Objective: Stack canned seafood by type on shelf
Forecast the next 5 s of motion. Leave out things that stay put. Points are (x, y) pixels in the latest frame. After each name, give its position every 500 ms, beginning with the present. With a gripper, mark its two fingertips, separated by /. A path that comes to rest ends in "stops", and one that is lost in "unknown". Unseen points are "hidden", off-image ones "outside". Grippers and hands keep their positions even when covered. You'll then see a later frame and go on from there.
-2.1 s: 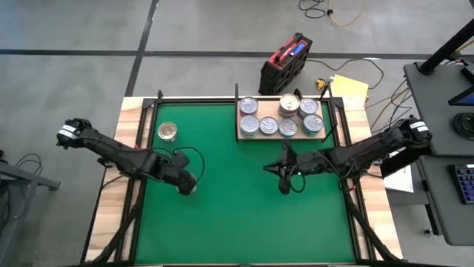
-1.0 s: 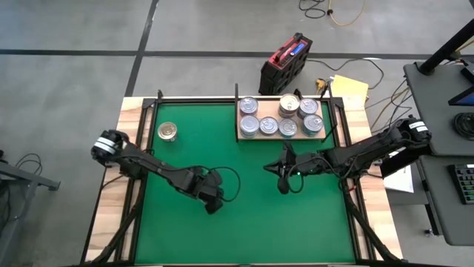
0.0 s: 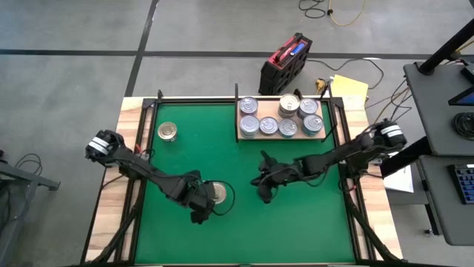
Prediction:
pink-labeled seafood can: (215, 193) (215, 193) (215, 194) (214, 193) (213, 192) (211, 191) (210, 191) (210, 191) (211, 191) (217, 189) (226, 186)
robot's right gripper: (251, 183)/(251, 183) (235, 189)/(236, 187) (228, 193)/(232, 186) (224, 195)/(230, 186) (222, 195)/(229, 185) (221, 195)/(228, 185) (220, 194)/(227, 183) (217, 195)/(223, 184) (213, 199)/(218, 187) (213, 197)/(216, 191) (229, 193)/(232, 186)

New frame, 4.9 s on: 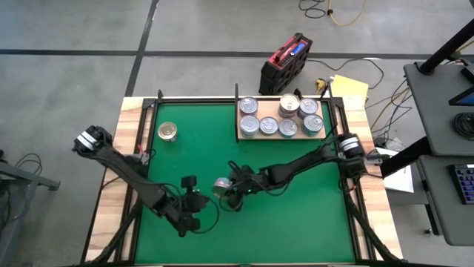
pink-labeled seafood can: (222, 188) (242, 181) (249, 172) (256, 163) (258, 165) (256, 167) (252, 167) (251, 167) (246, 162) (242, 158) (246, 157)
robot's left gripper: (208, 201)/(208, 201) (211, 185)/(211, 185) (231, 195)/(231, 195) (242, 176)/(242, 176) (244, 164)/(244, 171) (245, 158)/(246, 173) (250, 162)/(249, 176) (250, 164)/(250, 173) (244, 157)/(245, 165) (238, 158)/(239, 160) (243, 156)/(243, 158)
robot's right gripper: (224, 194)/(227, 187) (243, 186)/(245, 180) (247, 175)/(248, 169) (256, 169)/(256, 162) (258, 169)/(260, 161) (256, 170)/(257, 161) (252, 173)/(252, 164) (251, 176)/(252, 163) (262, 176)/(262, 159) (262, 181)/(264, 170) (251, 167)/(251, 163)

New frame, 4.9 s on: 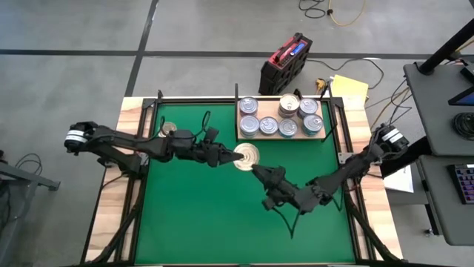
pink-labeled seafood can: (246, 156) (247, 158) (244, 157) (249, 154) (256, 149) (265, 139) (277, 119) (286, 103) stops
robot's left gripper: (243, 156)/(243, 157) (243, 158)/(243, 160) (243, 160)/(242, 163) (243, 164)/(241, 168) (244, 160)/(240, 168) (238, 141)/(239, 156) (230, 145)/(232, 160) (223, 150)/(225, 164) (218, 157)/(218, 173) (217, 154)/(218, 168) (214, 144)/(219, 157)
robot's right gripper: (253, 170)/(253, 165) (248, 164)/(248, 160) (248, 162)/(246, 160) (247, 157)/(246, 155) (250, 154)/(250, 151) (269, 145)/(271, 138) (272, 126)/(274, 118) (287, 107)/(291, 99) stops

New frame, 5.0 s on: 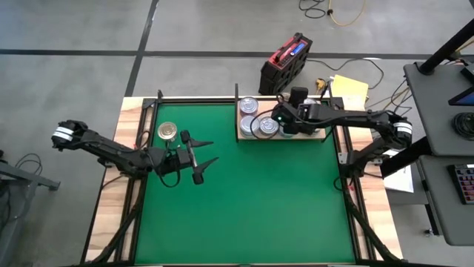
robot's right gripper: (289, 108)/(291, 100) (289, 109)/(290, 101) (291, 107)/(292, 99) (290, 108)/(292, 99) (289, 109)/(291, 97) (289, 113)/(293, 101) (289, 112)/(295, 99) (291, 109)/(298, 96) (283, 117)/(290, 107) (264, 153)/(266, 147) (271, 166)/(271, 166)

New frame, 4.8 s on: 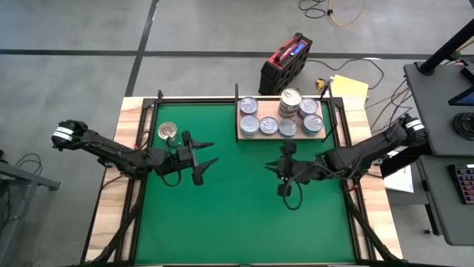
robot's left gripper: (215, 144)/(219, 158) (210, 146)/(217, 154) (182, 138)/(192, 144) (175, 129)/(175, 129) (169, 129)/(169, 129) (170, 133)/(170, 133) (174, 138)/(174, 138) (178, 144)/(178, 144) (187, 155)/(187, 155) (185, 150)/(185, 150) (187, 159)/(187, 159)
robot's right gripper: (265, 166)/(265, 164) (273, 167)/(273, 167) stops

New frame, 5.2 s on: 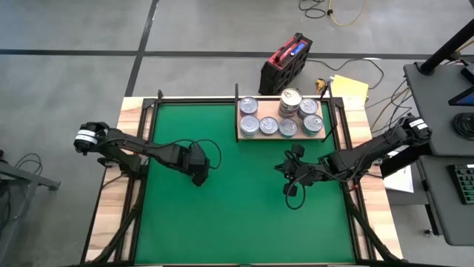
gold-topped seafood can: hidden hidden (211, 186) (212, 186) (220, 189) (231, 189) stops
robot's left gripper: (191, 168)/(191, 168) (212, 187)/(212, 187) (201, 182)/(201, 182) (193, 182)/(193, 182) (208, 190)/(208, 190) (223, 197)/(223, 197) (221, 199)/(221, 199) (230, 195)/(230, 195) (224, 189)/(224, 189) (225, 189)/(225, 189) (221, 192)/(221, 192)
robot's right gripper: (274, 168)/(274, 168) (274, 168)/(274, 168) (276, 183)/(276, 183) (269, 200)/(269, 200) (270, 207)/(270, 207) (269, 205)/(269, 204) (268, 201)/(268, 201) (263, 187)/(264, 187) (262, 187)/(264, 183) (255, 191)/(260, 184) (252, 193)/(258, 185)

